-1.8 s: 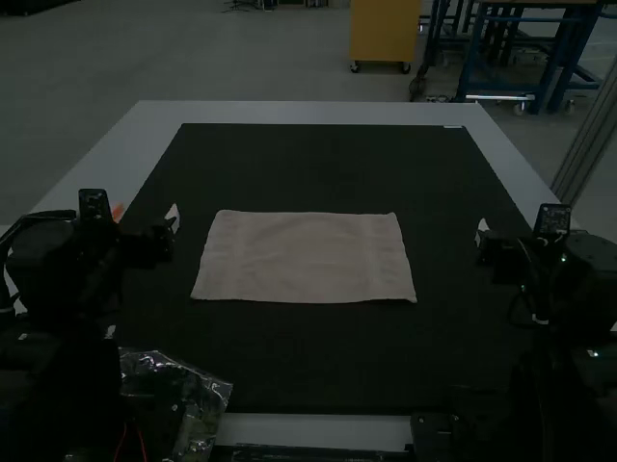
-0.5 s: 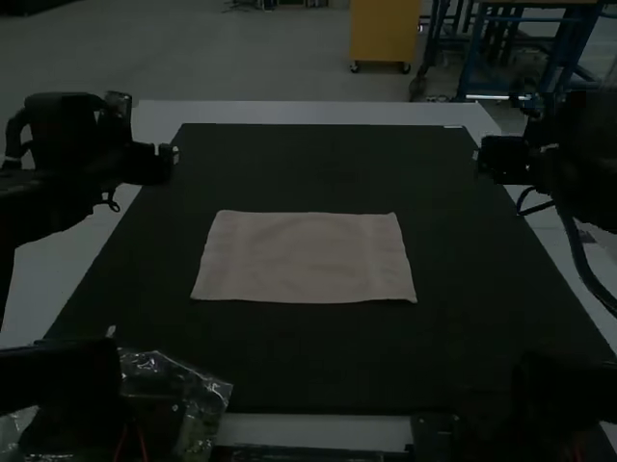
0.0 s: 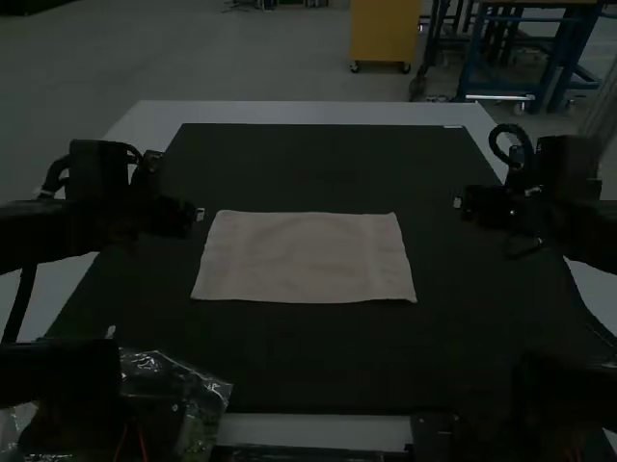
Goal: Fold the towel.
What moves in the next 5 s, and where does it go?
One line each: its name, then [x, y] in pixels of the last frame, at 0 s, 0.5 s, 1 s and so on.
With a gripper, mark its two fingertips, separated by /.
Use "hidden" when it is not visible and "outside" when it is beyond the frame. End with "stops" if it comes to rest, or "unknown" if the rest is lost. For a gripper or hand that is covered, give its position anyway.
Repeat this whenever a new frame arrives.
robot's left gripper: [152, 203]/[196, 209] [179, 214]/[217, 220] [191, 220]/[227, 225] [197, 218]/[230, 222] [187, 231]/[220, 234] [187, 231]/[220, 234] [187, 231]/[220, 234] [190, 231]/[217, 234] [215, 229]/[215, 229] [211, 221]/[211, 221] [204, 222]/[204, 222]
robot's right gripper: [461, 202]/[507, 202] [423, 226]/[462, 225] [397, 241]/[431, 239] [390, 228]/[422, 226] [387, 228]/[419, 225] [387, 227]/[418, 224] [380, 223]/[410, 220] [382, 225]/[409, 222] [393, 224]/[393, 224] [401, 212]/[401, 212] [410, 221]/[410, 221]

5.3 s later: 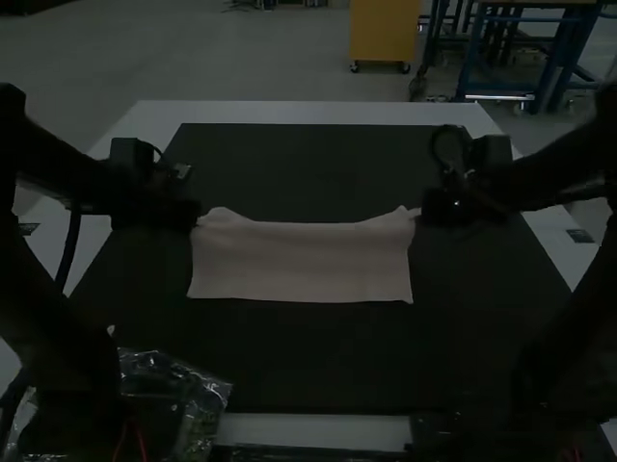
beige towel: [302, 259] [302, 269] [300, 279] [297, 282] [297, 282] [302, 283] [311, 284] [308, 280] [299, 276] [280, 276] [270, 273]
robot's left gripper: [200, 222]/[200, 222] [192, 234]/[192, 234] [186, 264]/[186, 264] [155, 257]/[193, 272] [130, 223]/[173, 235] [132, 224]/[175, 233] [133, 222]/[177, 229] [133, 218]/[176, 225] [133, 216]/[176, 222] [133, 210]/[176, 216] [136, 215]/[178, 220]
robot's right gripper: [413, 215]/[413, 215] [415, 242]/[415, 242] [417, 271]/[417, 271] [407, 274]/[440, 272] [388, 264]/[420, 260] [383, 274]/[414, 271] [401, 285]/[401, 285] [423, 259]/[423, 259] [330, 254]/[330, 254] [270, 263]/[270, 263] [250, 247]/[250, 247]

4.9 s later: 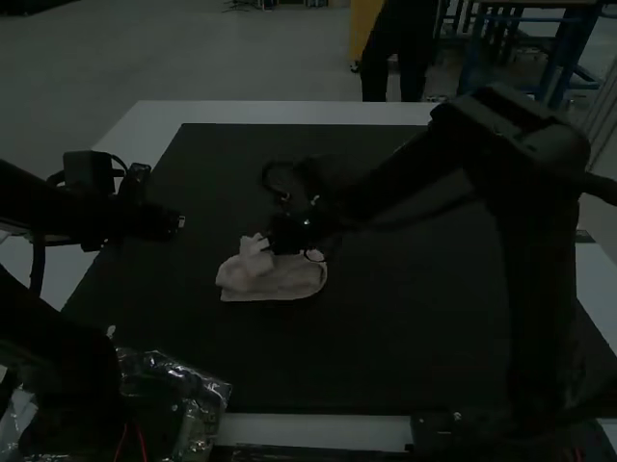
beige towel: [271, 273] [268, 273] [269, 278] [264, 278] stops
robot's left gripper: [136, 215]/[178, 220] [137, 215]/[179, 220] [137, 211]/[179, 215] [136, 210]/[179, 212] [137, 210]/[179, 212] [139, 206]/[181, 209] [139, 206]/[181, 208] [146, 205]/[187, 207] [168, 136]/[210, 138] [114, 82]/[170, 88] [27, 79]/[102, 86]
robot's right gripper: [253, 254]/[253, 254] [248, 245]/[248, 245] [230, 274]/[246, 272] [218, 230]/[235, 232] [263, 236]/[263, 236] [251, 268]/[251, 268] [234, 292]/[234, 292] [240, 256]/[240, 256] [354, 73]/[354, 73] [498, 11]/[498, 11] outside

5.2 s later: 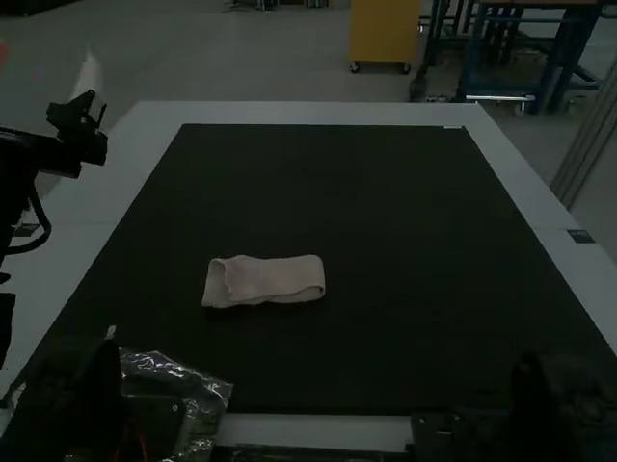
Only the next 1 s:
robot's left gripper: outside/[81, 60] [51, 137]/[118, 133] [68, 213]/[127, 201]
robot's right gripper: outside [528, 149]/[589, 158] [503, 217]/[560, 226]

